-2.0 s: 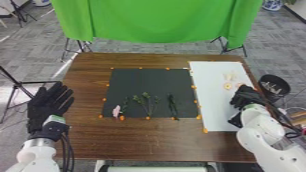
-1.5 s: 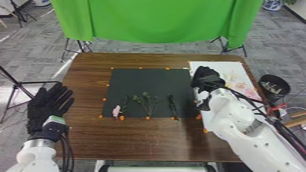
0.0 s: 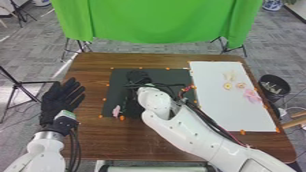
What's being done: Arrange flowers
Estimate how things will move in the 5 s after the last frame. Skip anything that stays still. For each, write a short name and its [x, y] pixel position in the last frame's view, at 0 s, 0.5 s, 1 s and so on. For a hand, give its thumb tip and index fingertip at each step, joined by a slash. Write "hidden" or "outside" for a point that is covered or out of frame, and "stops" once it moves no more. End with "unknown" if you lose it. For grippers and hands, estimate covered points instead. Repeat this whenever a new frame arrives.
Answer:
large pink flower: [252, 96] [252, 96] [252, 96] [252, 96] [252, 96] [252, 96] [247, 94] [212, 84] [158, 75] hidden hidden
left robot hand: [84, 96]/[84, 88] [82, 95]/[82, 88] [76, 96]/[76, 88] [72, 97]/[71, 89] [69, 98]/[69, 90] [70, 98]/[70, 91] [71, 98]/[71, 90] [71, 97]/[70, 89] [74, 96]/[73, 89] stops
right robot hand: [132, 91]/[129, 87] [132, 91]/[127, 86] [168, 84]/[158, 77] [219, 89]/[206, 84] [253, 103]/[242, 100] [251, 102]/[243, 101] [245, 100]/[240, 100] [215, 90]/[209, 87] [159, 80]/[154, 77] [148, 89]/[142, 86] [141, 96]/[135, 93]

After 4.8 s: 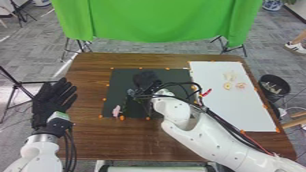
small yellow-centred flower: [228, 86] [228, 86] [228, 86] hidden hidden hidden [223, 92] hidden [157, 79] [153, 88] hidden
right robot hand: [141, 94]/[136, 92] [140, 98]/[135, 96] [143, 99]/[136, 94] [185, 88]/[179, 85] [218, 83]/[213, 81] [227, 92]/[222, 89] [227, 94]/[224, 92] [215, 94]/[211, 90] [171, 84]/[166, 80] [157, 91]/[153, 87] [156, 97]/[152, 93]

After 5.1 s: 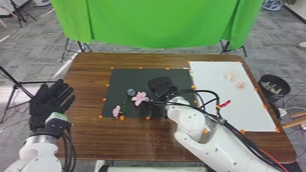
peach flower: [240, 86] [240, 86] [240, 86] [240, 86] hidden hidden [225, 92] [188, 82] [171, 89] stops
right robot hand: [156, 97]/[152, 95] [185, 93]/[180, 92] [215, 89]/[208, 88] [239, 86]/[232, 86] [238, 88]/[232, 89] [235, 91]/[230, 89] [232, 94]/[228, 90] [195, 85]/[191, 80] [177, 90]/[173, 85] stops

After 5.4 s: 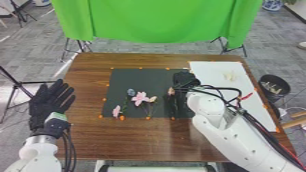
white flower: [230, 76] [230, 76] [230, 76] hidden hidden [230, 76] [230, 81] [227, 88] [214, 87] [199, 88] [188, 94]
left robot hand: [75, 97]/[73, 89] [74, 97]/[73, 89] [74, 96]/[73, 89] [75, 95]/[74, 88] [77, 95]/[76, 87] [80, 94]/[78, 86] [81, 94]/[79, 86] [81, 95]/[79, 87] [78, 96]/[77, 88] stops
right robot hand: [178, 93]/[174, 88] [180, 92]/[175, 87] [191, 85]/[186, 81] [208, 79]/[201, 74] [219, 81]/[211, 79] [229, 83]/[222, 83] [234, 86]/[229, 85] [232, 91]/[228, 87] [219, 93]/[215, 88] [208, 94]/[203, 89] [196, 98]/[192, 92]

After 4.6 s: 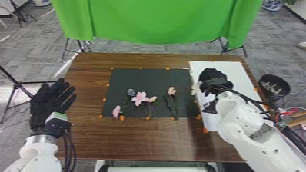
white flower: [197, 88] [186, 95] [178, 96] [176, 100] [175, 101] [175, 101] [179, 102] [181, 102] stops
left robot hand: [75, 96]/[74, 88] [77, 95]/[76, 87] [77, 95]/[76, 87] [77, 95]/[76, 87] [76, 95]/[76, 88] [77, 96]/[76, 88] [77, 96]/[76, 88] [77, 96]/[76, 88] [77, 95]/[76, 87] [76, 92]/[69, 80] [75, 86]/[66, 73]
right robot hand: [206, 94]/[201, 89] [193, 99]/[189, 93] [186, 100]/[182, 94] [187, 101]/[184, 94] [187, 96]/[183, 85] [178, 102]/[172, 94] [182, 104]/[177, 97] [183, 103]/[177, 96] [185, 99]/[175, 94] [200, 77]/[196, 63] [212, 73]/[213, 61]

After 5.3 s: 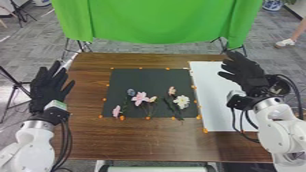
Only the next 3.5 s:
left robot hand: [74, 82]/[65, 69] [76, 75]/[67, 63] [78, 75]/[69, 61] [80, 74]/[71, 60] [78, 72]/[70, 59] stops

